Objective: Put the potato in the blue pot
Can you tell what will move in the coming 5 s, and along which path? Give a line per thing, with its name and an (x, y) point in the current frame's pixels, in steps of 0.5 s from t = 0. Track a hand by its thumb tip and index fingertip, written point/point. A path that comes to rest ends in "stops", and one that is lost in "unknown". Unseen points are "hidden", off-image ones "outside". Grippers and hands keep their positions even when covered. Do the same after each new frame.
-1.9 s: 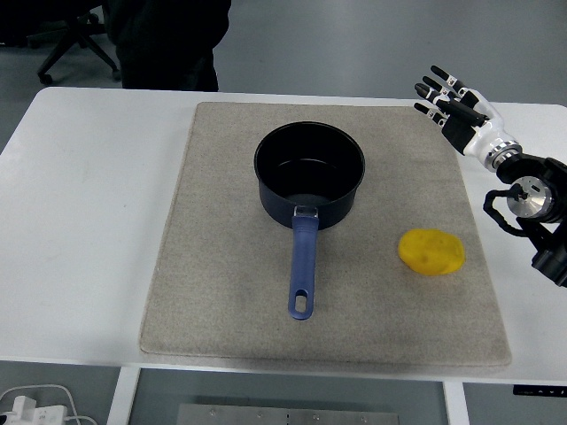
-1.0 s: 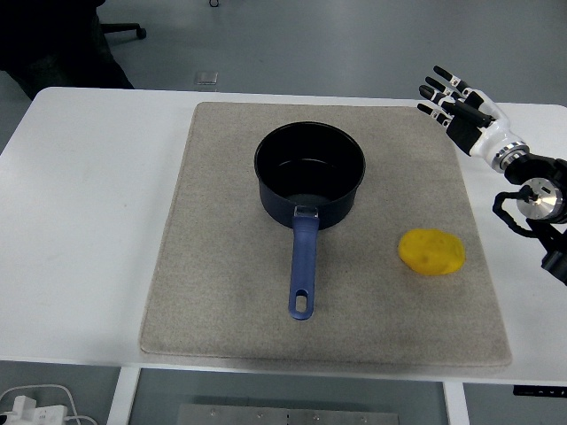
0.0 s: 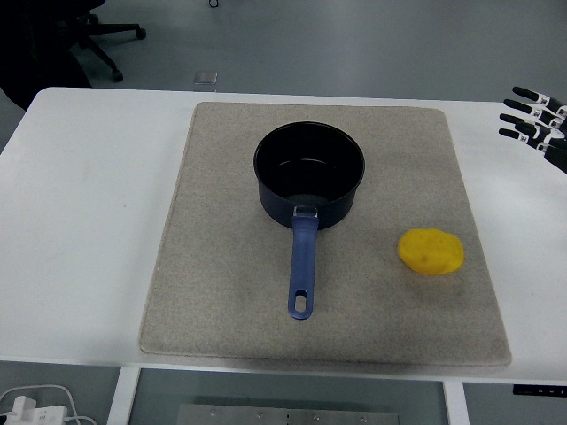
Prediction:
yellow potato: (431, 251) (431, 251) (431, 251) (431, 251) (431, 251) (431, 251) (431, 251) (431, 251) (431, 253) (433, 255) (439, 236)
black and white robot hand: (516, 127)/(515, 89) (509, 172)/(495, 122) (460, 212)/(437, 147) (448, 237)/(424, 168) (449, 244)/(427, 175) (440, 263)/(418, 192) (426, 278)/(406, 207) (423, 279)/(405, 211) (425, 274)/(408, 224) (427, 274)/(411, 235) (431, 254)/(416, 217)

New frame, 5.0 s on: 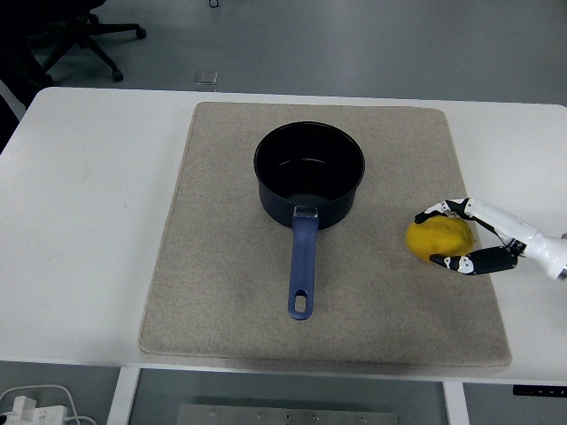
yellow potato: (439, 239) (436, 166) (371, 145) (304, 142) (286, 136) (287, 138) (287, 144) (289, 147) (291, 149) (294, 164) (295, 174)
black and white robot hand: (431, 258)/(416, 220) (426, 186)/(412, 146) (361, 165)/(345, 126) (295, 162)/(276, 126) (277, 155)/(259, 121) (277, 156)/(259, 123) (276, 161)/(260, 129) (278, 163)/(262, 133) (281, 161)/(262, 122) (287, 158)/(265, 97) (327, 132)/(317, 65)

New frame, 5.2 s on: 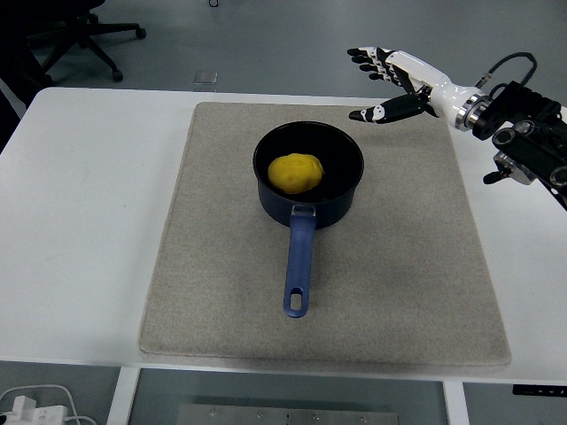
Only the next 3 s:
black and white robot hand: (351, 116)/(349, 51) (396, 81)/(413, 32) (409, 81)/(427, 49) (441, 69)/(462, 47) (456, 73)/(477, 52) (457, 65)/(478, 48) (453, 62)/(474, 48)

